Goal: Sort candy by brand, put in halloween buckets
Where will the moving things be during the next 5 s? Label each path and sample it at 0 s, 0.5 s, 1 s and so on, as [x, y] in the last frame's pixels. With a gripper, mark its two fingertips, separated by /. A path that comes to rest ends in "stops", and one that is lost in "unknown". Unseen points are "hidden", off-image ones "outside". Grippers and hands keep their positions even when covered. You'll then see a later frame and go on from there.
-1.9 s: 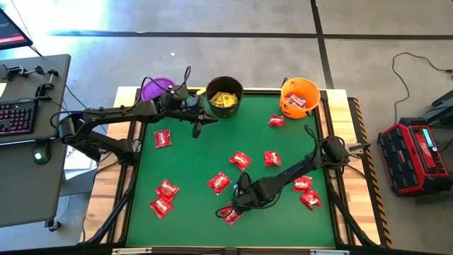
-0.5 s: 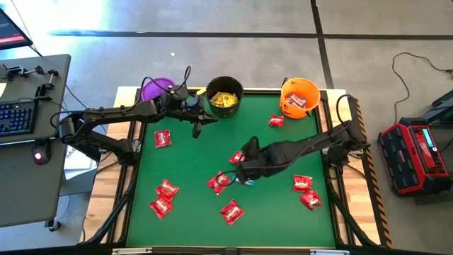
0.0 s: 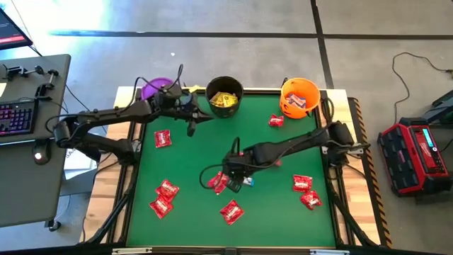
robot's left gripper: [214, 118]/[214, 118] [206, 118]/[206, 118] [205, 119]/[205, 119] [205, 119]/[205, 119] [205, 119]/[205, 119] [205, 127]/[205, 127] [210, 151]/[210, 151] [213, 162]/[213, 162] [219, 173]/[219, 173] [232, 173]/[232, 173] [231, 174]/[231, 174]
robot's right gripper: [233, 178]/[237, 171] [235, 182]/[238, 174] [234, 180]/[236, 176] [231, 176]/[231, 176] [232, 175]/[232, 175] [239, 186]/[239, 186] [236, 201]/[236, 201] [237, 194]/[237, 194] [240, 193]/[243, 190] stops

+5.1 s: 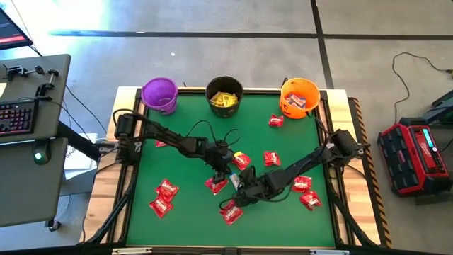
blue and white candy bar: [236, 182] [236, 183] [236, 183] [237, 182] [245, 177] [257, 164] [271, 137] hidden [298, 84] [291, 87] [291, 98]
robot's left gripper: [231, 174]/[231, 174] [230, 175]/[230, 175] [230, 175]/[230, 175] [230, 175]/[230, 175] [232, 166]/[232, 166] [233, 147]/[233, 147] [225, 125]/[225, 125] [219, 116]/[219, 116] [218, 111]/[218, 111] [217, 108]/[217, 108] [214, 117]/[214, 117]
robot's right gripper: [240, 191]/[244, 188] [239, 192]/[248, 186] [231, 195]/[240, 190] [238, 191]/[239, 191] [247, 186]/[247, 186] [258, 165]/[258, 165] [275, 133]/[275, 133] [299, 96]/[299, 96] [307, 81]/[307, 81] [301, 87]/[301, 87] [297, 95]/[297, 95]

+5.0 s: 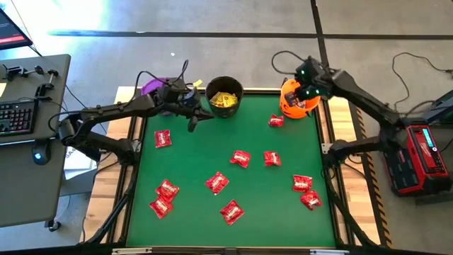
red Skittles packet: [240, 159] [240, 159] [240, 159] hidden hidden [235, 140] [237, 145] stops
robot's left gripper: [214, 117]/[214, 117] [212, 116]/[212, 116] [208, 122]/[208, 122] [207, 122]/[207, 122] [207, 123]/[207, 123] [211, 117]/[211, 117] [217, 102]/[217, 105] [216, 101]/[216, 106] [217, 106]/[217, 109] [223, 123]/[223, 123] [233, 135]/[234, 137]
robot's right gripper: [297, 95]/[297, 95] [269, 124]/[271, 123] [248, 154]/[252, 146] [241, 170]/[244, 161] [243, 163]/[243, 162] [239, 145]/[239, 145] [231, 123]/[231, 123] [236, 119]/[236, 119] [249, 123]/[249, 123] [271, 118]/[271, 118] [273, 113]/[273, 113]

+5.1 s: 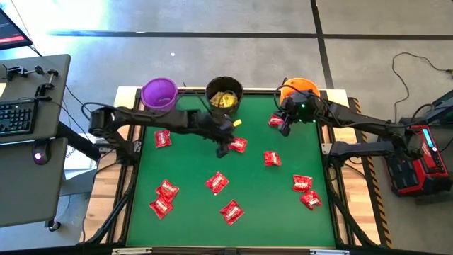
red Skittles packet: [237, 145] [237, 145] [238, 145] [238, 145] [238, 145] [244, 140] [234, 123] [198, 104] [169, 91] hidden hidden
robot's left gripper: [234, 137]/[235, 140] [233, 146]/[235, 152] [231, 140]/[233, 148] [233, 143]/[234, 152] [230, 144]/[231, 148] [235, 140]/[235, 140] [224, 125]/[224, 125] [190, 108]/[190, 108] [159, 93]/[159, 93] [157, 106]/[157, 106] [158, 102]/[160, 103]

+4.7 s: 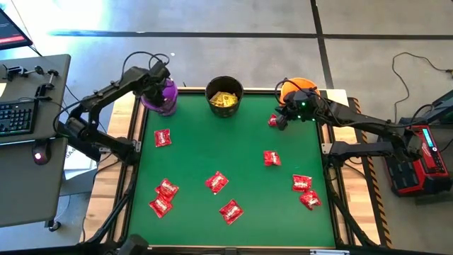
red Skittles packet: [167, 190] [167, 190] [167, 190] [167, 190] [167, 190] [168, 190] [169, 192] [183, 178] [192, 126] [176, 98] [164, 90]
robot's left gripper: [159, 105]/[159, 105] [158, 101]/[162, 104] [170, 115]/[173, 117] [169, 162]/[169, 162] [163, 184]/[164, 186] [158, 183]/[163, 190] [161, 190]/[164, 194] [173, 185]/[173, 185] [190, 133]/[191, 133] [176, 95]/[176, 95] [159, 95]/[159, 95]

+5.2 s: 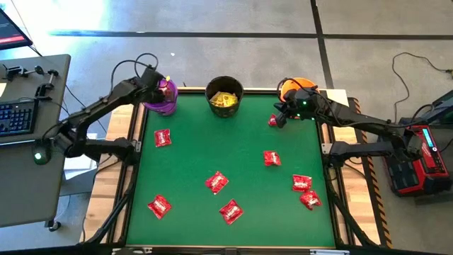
red Skittles packet: [165, 93] [163, 103] [163, 103] hidden hidden hidden hidden hidden hidden hidden hidden
red Skittles packet: [272, 159] [272, 159] [272, 159] [272, 159] [272, 159] hidden hidden hidden [269, 137] [263, 133] [259, 129]
robot's left gripper: [161, 98]/[161, 98] [160, 97]/[163, 97] [161, 89]/[166, 90] [187, 85]/[187, 85] [195, 92]/[195, 92] [196, 96]/[196, 96] [198, 98]/[198, 98] [200, 98]/[200, 98] [209, 102]/[209, 102] [228, 116]/[229, 121] [248, 120]/[248, 127]
robot's right gripper: [274, 105]/[274, 105] [274, 104]/[274, 104] [271, 113]/[271, 113] [278, 147]/[280, 145] [274, 162]/[276, 152] [268, 168]/[269, 162] [270, 168]/[270, 167] [270, 153]/[270, 153] [265, 134]/[265, 134] [260, 130]/[260, 130] [257, 124]/[257, 124]

